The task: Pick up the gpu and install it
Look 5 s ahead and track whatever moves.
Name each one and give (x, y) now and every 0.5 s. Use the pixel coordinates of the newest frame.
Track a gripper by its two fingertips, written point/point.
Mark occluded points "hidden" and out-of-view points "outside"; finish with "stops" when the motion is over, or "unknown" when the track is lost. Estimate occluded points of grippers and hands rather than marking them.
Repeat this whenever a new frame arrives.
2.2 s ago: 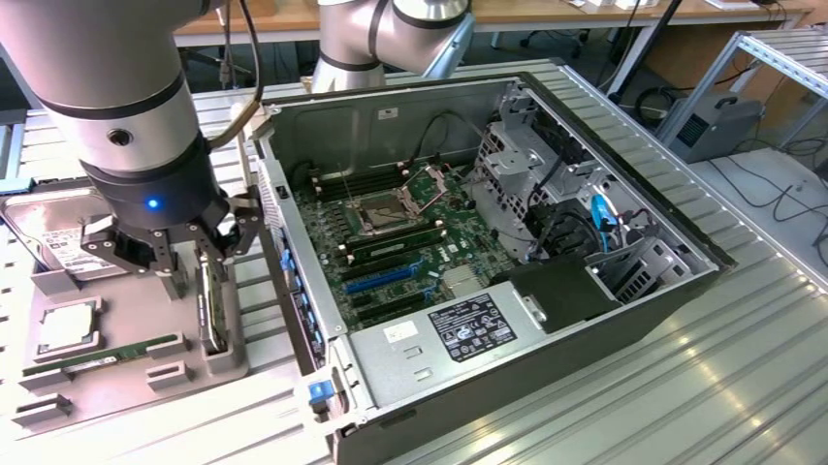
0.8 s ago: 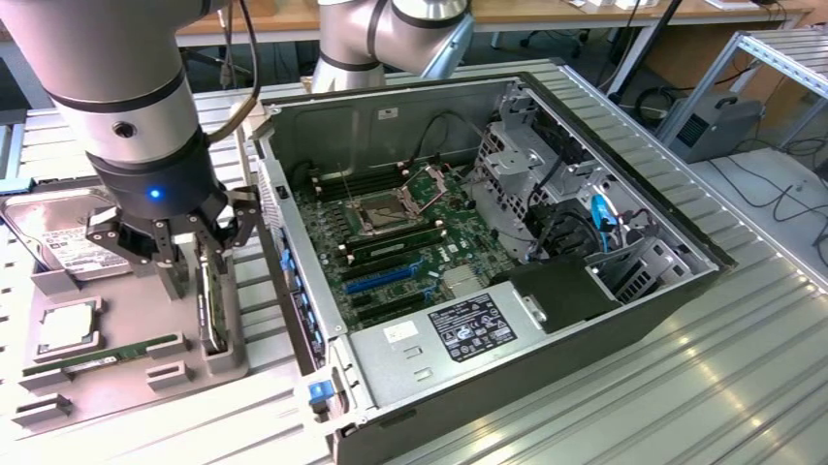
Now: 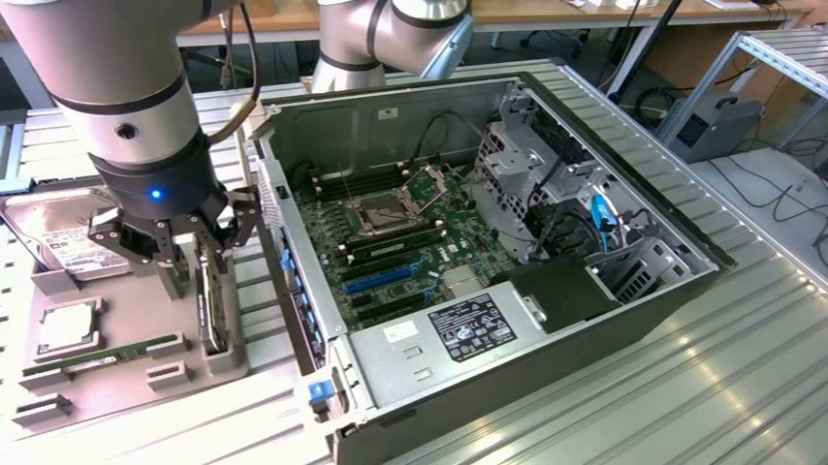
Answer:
gripper: (221, 266)/(188, 273) (222, 267)/(188, 273) (222, 268)/(189, 275) (221, 274)/(188, 281) (221, 281)/(193, 287) stops

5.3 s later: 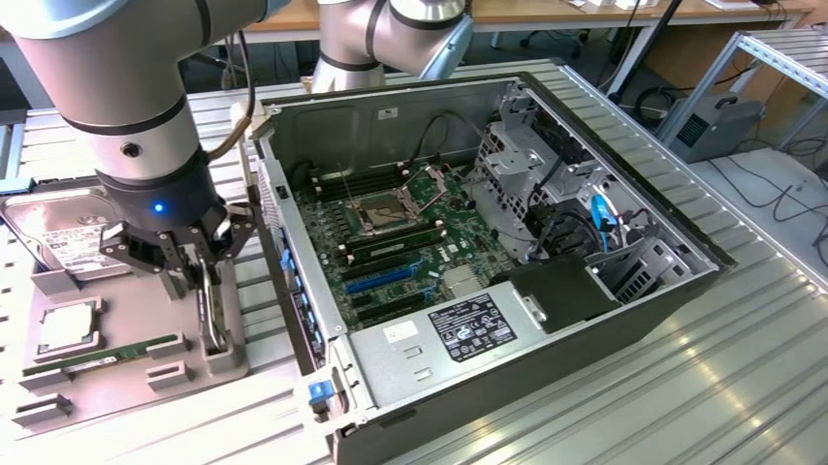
gripper: (214, 278)/(197, 282) (213, 277)/(197, 280) (213, 275)/(196, 278) (212, 273)/(195, 277) (211, 271)/(194, 275) (211, 270)/(194, 273) (210, 268)/(193, 272) (210, 266)/(192, 270) stops

